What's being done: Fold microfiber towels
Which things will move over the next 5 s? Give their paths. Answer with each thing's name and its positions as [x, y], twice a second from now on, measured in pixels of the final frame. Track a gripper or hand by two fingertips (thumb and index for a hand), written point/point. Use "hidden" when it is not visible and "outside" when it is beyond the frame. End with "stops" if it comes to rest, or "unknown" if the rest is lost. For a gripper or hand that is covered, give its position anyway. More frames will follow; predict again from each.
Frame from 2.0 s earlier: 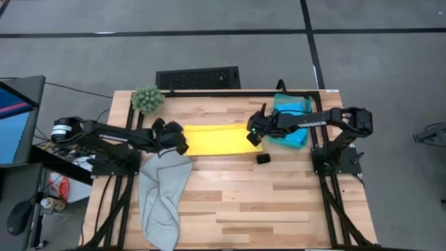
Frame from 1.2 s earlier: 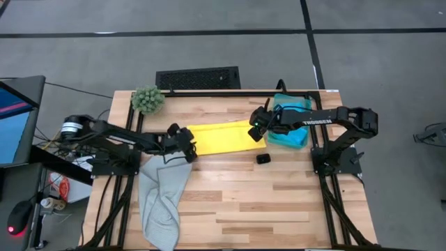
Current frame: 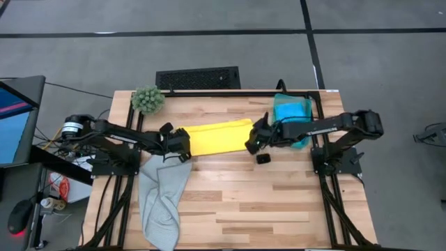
yellow microfiber towel: [218, 137] [218, 137] [219, 137] [220, 138] [211, 139] [206, 140] [202, 141] [200, 141] stops
folded blue towel: [290, 113] [290, 113] [284, 106] stops
robot's left gripper: [184, 139]/[185, 141] [183, 138]/[185, 140] [181, 140]/[183, 143] [183, 141]/[184, 143] [185, 141]/[187, 143] [185, 144]/[186, 146] [183, 145]/[184, 147] [183, 145]/[185, 147] [181, 146]/[183, 148] [182, 146]/[184, 148] [176, 145]/[178, 146]
robot's right gripper: [255, 137]/[260, 133] [248, 133]/[258, 128] [249, 136]/[255, 132] [251, 134]/[252, 134] [231, 132]/[231, 132] [210, 133]/[210, 133] [195, 136]/[195, 136] [191, 138]/[193, 137] [185, 138]/[191, 133] [183, 139]/[191, 133] [196, 146]/[203, 138]

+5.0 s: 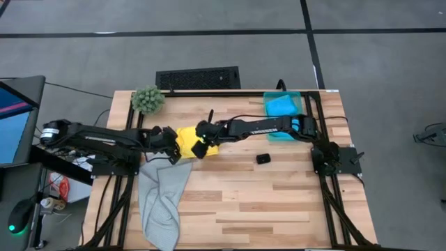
robot's left gripper: [176, 145]/[178, 146] [187, 144]/[188, 146] [185, 154]/[186, 156] [192, 156]/[193, 158] [186, 151]/[187, 153] [186, 153]/[187, 154] [190, 154]/[191, 156] [193, 154]/[194, 156] [194, 153]/[196, 155] [191, 155]/[193, 157] [182, 150]/[183, 151]
robot's right gripper: [196, 146]/[203, 138] [207, 149]/[214, 140] [217, 156]/[224, 147] [217, 146]/[226, 140] [212, 150]/[221, 145] [216, 148]/[219, 146] [215, 146]/[216, 145] [200, 150]/[200, 149] [196, 150]/[199, 148] [194, 152]/[201, 146] [193, 153]/[199, 147]

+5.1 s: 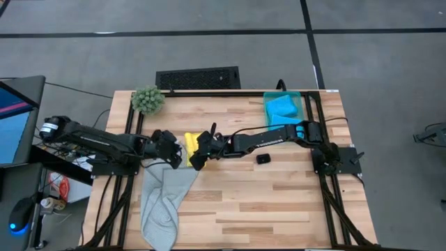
yellow microfiber towel: [196, 149] [196, 149] [196, 149] [196, 149] [198, 149] [200, 149] [222, 136] [256, 116] [274, 98] [280, 95] [281, 101]
hand on the left: outside outside [386, 148]/[379, 154] [327, 82]/[323, 86] [264, 57]/[261, 61] [202, 46]/[204, 51] [126, 45]/[130, 50] [41, 51]/[45, 55] outside outside outside
robot's left gripper: [180, 147]/[182, 149] [184, 141]/[186, 143] [192, 151]/[193, 153] [186, 150]/[188, 152] [188, 152]/[189, 154] [189, 153]/[190, 155] [190, 156]/[191, 158] [190, 157]/[191, 159] stops
robot's right gripper: [194, 153]/[200, 148] [196, 157]/[200, 153] [197, 161]/[200, 157] [203, 154]/[208, 149] [199, 153]/[208, 148] [203, 152]/[205, 151] [219, 138]/[220, 137] [256, 116]/[257, 116] [277, 96]/[278, 96] [282, 98]/[283, 99] [278, 105]/[281, 107]

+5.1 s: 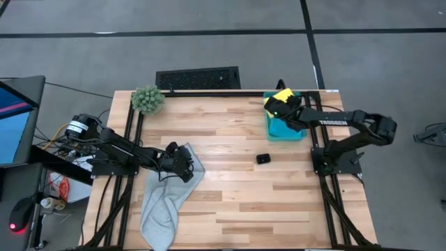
grey microfiber towel: [168, 194] [168, 194] [168, 194] [168, 194] [168, 194] [168, 194] [169, 194] [172, 195] [175, 197] [177, 198] [178, 200]
robot's left gripper: [192, 159]/[194, 161] [192, 160]/[194, 162] [193, 160]/[194, 162] [194, 163]/[195, 165] [175, 182]/[176, 184] [157, 187]/[158, 189] [156, 185]/[158, 188] [164, 182]/[164, 182] [177, 196]/[177, 196] [178, 207]/[178, 207] [173, 212]/[173, 212]
robot's right gripper: [277, 104]/[281, 106] [277, 103]/[287, 106] [273, 107]/[283, 109] [272, 102]/[282, 104] [245, 130]/[251, 123] [215, 161]/[220, 150] [213, 163]/[217, 152] [213, 176]/[215, 164] [206, 185]/[205, 170] [195, 189]/[193, 174] [201, 175]/[200, 163]

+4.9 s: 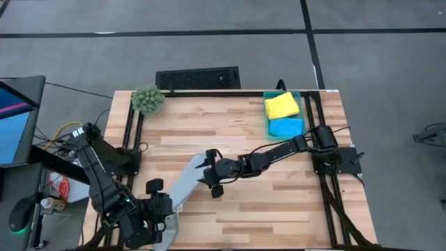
grey microfiber towel: [178, 199] [178, 200] [178, 200] [178, 199] [184, 179] [194, 146] [203, 114] [207, 98] [213, 136] [213, 154] [214, 153]
robot's left gripper: [174, 211]/[174, 211] [171, 215]/[171, 215] [170, 216]/[170, 216] [169, 217]/[169, 217] [168, 190]/[168, 190] [186, 144]/[186, 144] [165, 86]/[165, 86] [156, 85]/[156, 85] [164, 147]/[164, 147] [165, 156]/[165, 156] [169, 148]/[169, 148]
robot's right gripper: [197, 180]/[195, 167] [212, 170]/[210, 159] [211, 171]/[209, 160] [207, 167]/[206, 160] [219, 161]/[219, 161] [247, 117]/[247, 117] [263, 92]/[263, 92] [259, 87]/[259, 86] [258, 144]/[258, 144] [257, 153]/[258, 153] [257, 146]/[257, 146]

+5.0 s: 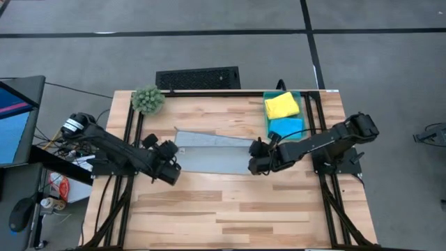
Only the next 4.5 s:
robot's left gripper: [169, 148]/[169, 148] [172, 144]/[172, 144] [173, 141]/[175, 143] [179, 147]/[183, 153] [184, 173]/[185, 180] [178, 170]/[178, 177] [175, 166]/[176, 173] [174, 167]/[175, 169] [175, 176]/[175, 176] [173, 167]/[173, 167]
robot's right gripper: [257, 146]/[257, 146] [256, 145]/[256, 145] [255, 146]/[256, 144] [254, 153]/[257, 147] [250, 178]/[251, 171] [248, 178]/[249, 169] [248, 177]/[249, 169] [249, 174]/[250, 171] [251, 178]/[251, 178] [253, 166]/[253, 166]

